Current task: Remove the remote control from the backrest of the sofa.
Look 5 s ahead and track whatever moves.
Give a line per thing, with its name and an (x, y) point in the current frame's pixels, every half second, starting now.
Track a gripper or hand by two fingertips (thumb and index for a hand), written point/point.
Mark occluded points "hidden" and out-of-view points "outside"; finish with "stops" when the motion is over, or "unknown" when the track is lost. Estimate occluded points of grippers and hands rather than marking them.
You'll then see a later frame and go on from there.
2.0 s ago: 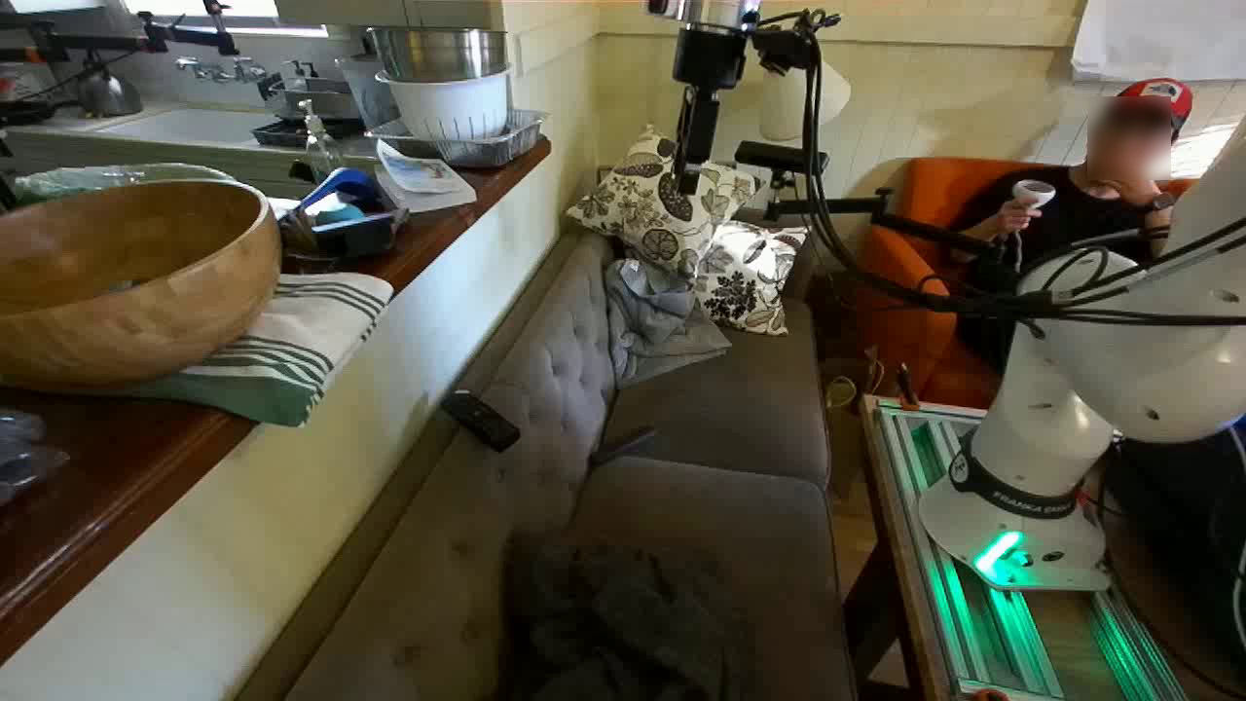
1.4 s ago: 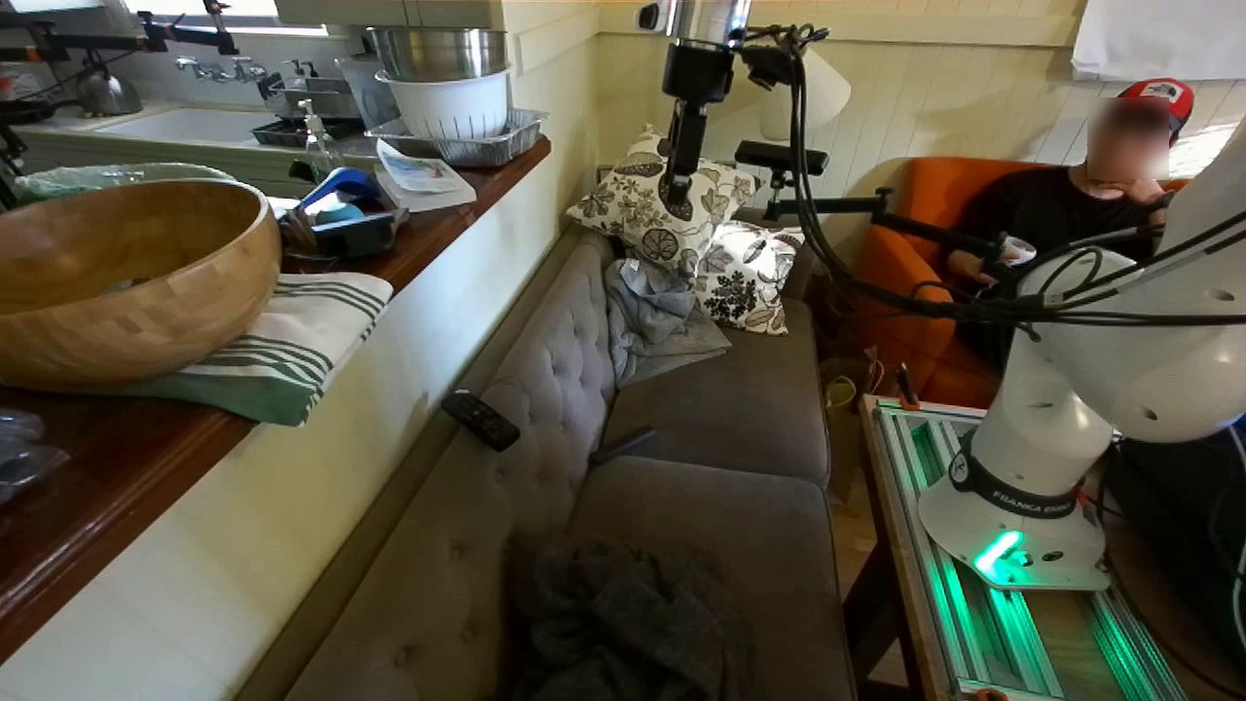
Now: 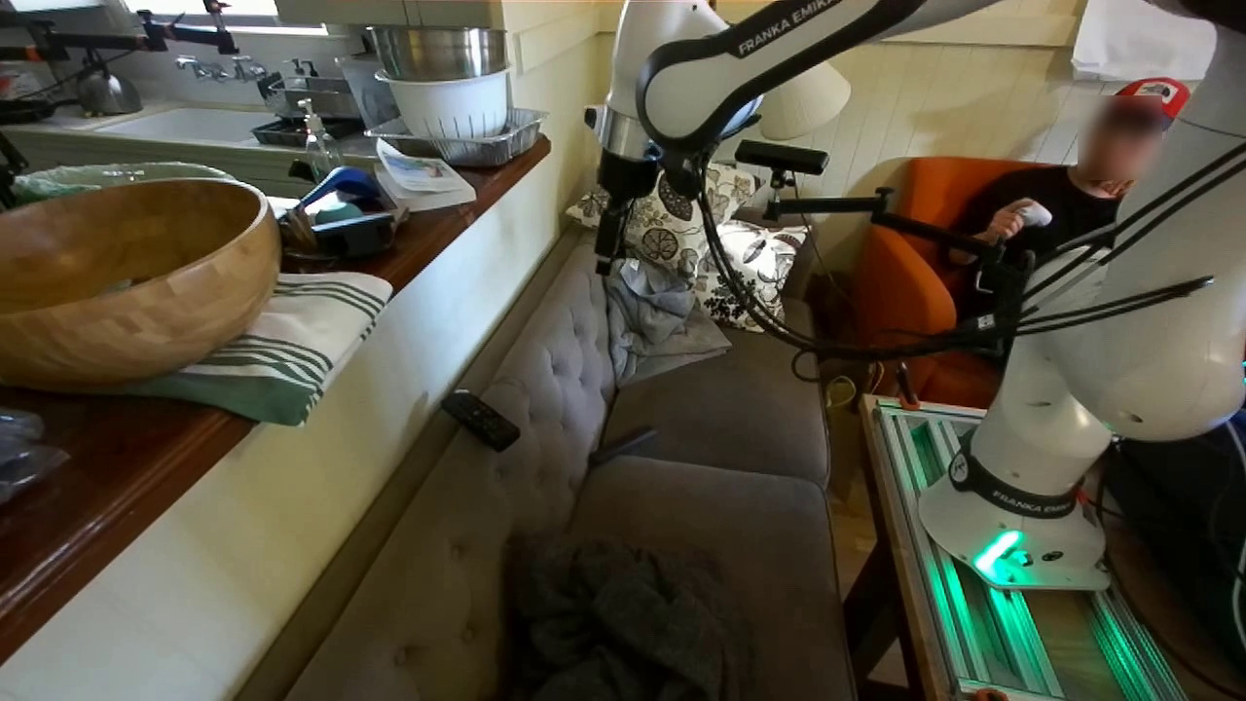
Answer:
gripper: (617, 244)/(604, 272) (572, 297)/(549, 328) (544, 322)/(516, 356) (542, 332)/(515, 367) (537, 365)/(507, 400) (528, 376)/(499, 411) (520, 375)/(491, 409) (502, 381)/(469, 411) (505, 394)/(471, 423) (509, 401)/(475, 431) (510, 411)/(483, 435)

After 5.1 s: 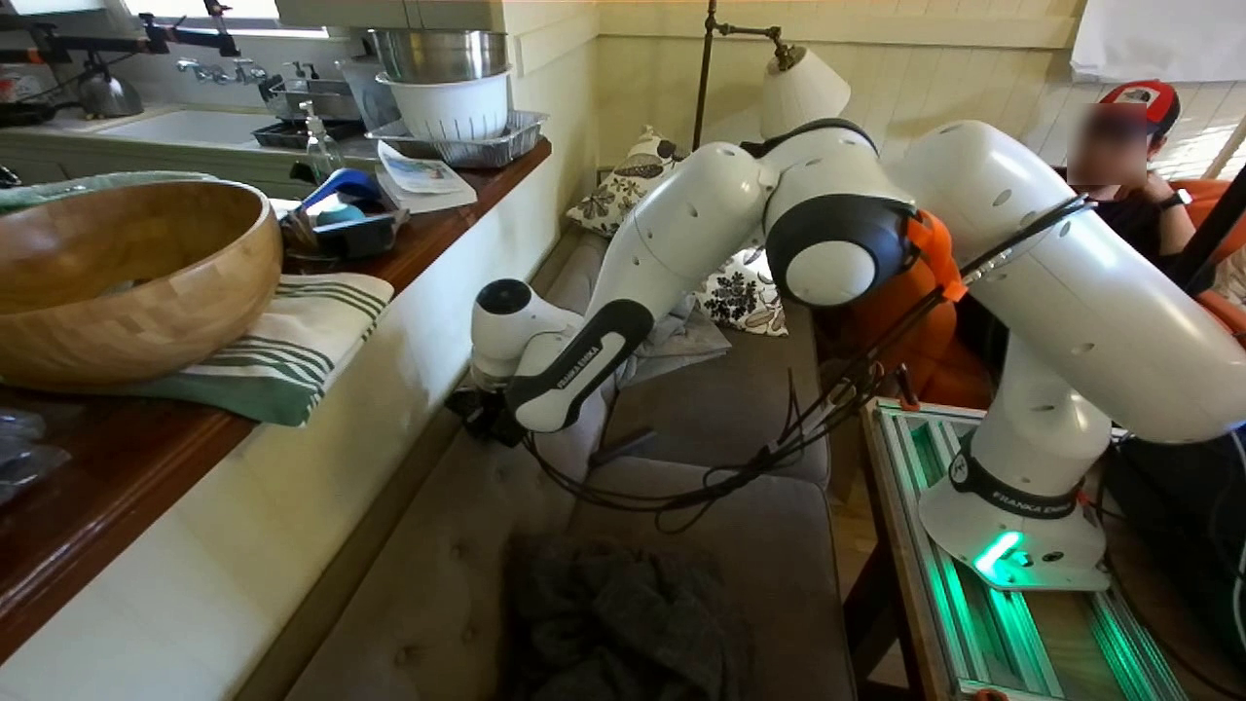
black remote control: (485, 417) (465, 441) (444, 468) (423, 514) (407, 559) (360, 658) hidden hidden hidden hidden hidden
human hand on the right: (1125, 173)/(1116, 156) (1133, 175)/(1125, 157) (1139, 177)/(1133, 158) outside (1140, 175)/(1135, 157) (1138, 173)/(1134, 155) (1158, 176)/(1162, 156) (1156, 173)/(1157, 154) stops
gripper: (508, 414)/(485, 434) (502, 419)/(482, 441) (465, 459)/(453, 489) (448, 493)/(444, 528) (432, 535)/(430, 573) (364, 668)/outside (342, 699)/outside outside outside outside outside

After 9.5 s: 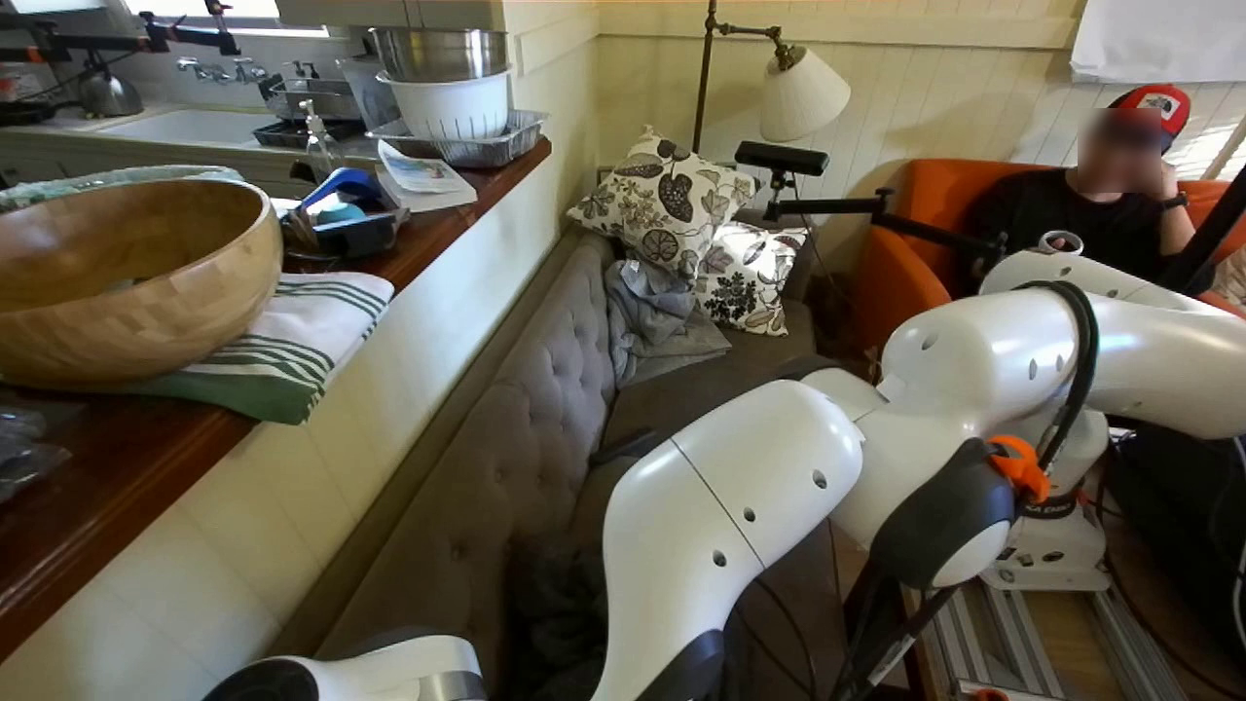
human hand on the left: outside outside outside outside (1052, 211)/(1059, 225) (1004, 152)/(1017, 166) (1022, 185)/(1032, 200) (1073, 212)/(1084, 226) (1019, 168)/(1030, 181) (1015, 174)/(1027, 185) (1017, 179)/(1028, 190)
gripper: outside outside outside outside outside outside (310, 690)/outside (290, 697)/outside outside outside outside

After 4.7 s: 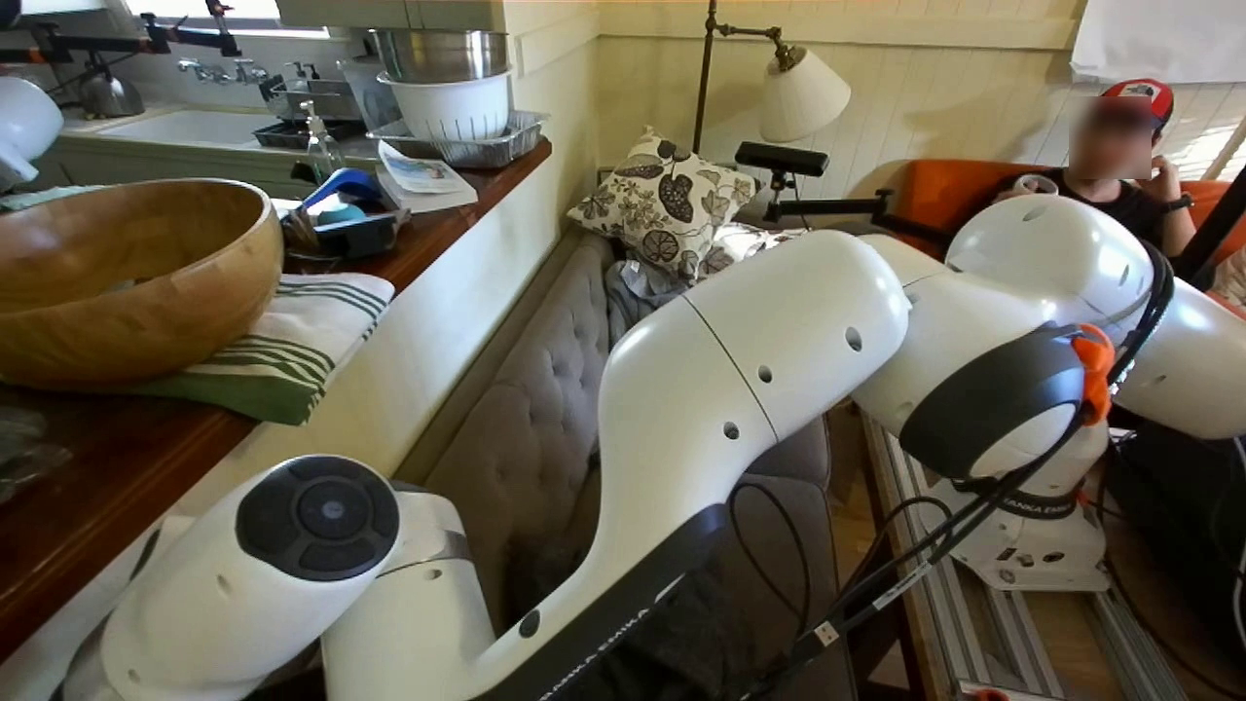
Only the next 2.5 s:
human hand on the left: (1022, 185)/(1034, 195) (1013, 173)/(1024, 185) (1003, 162)/(1013, 176) outside (1044, 189)/(1053, 203) (991, 160)/(1000, 173)
gripper: outside outside (223, 695)/outside (277, 605)/(152, 692) (281, 592)/(157, 674) (356, 427)/(248, 449)

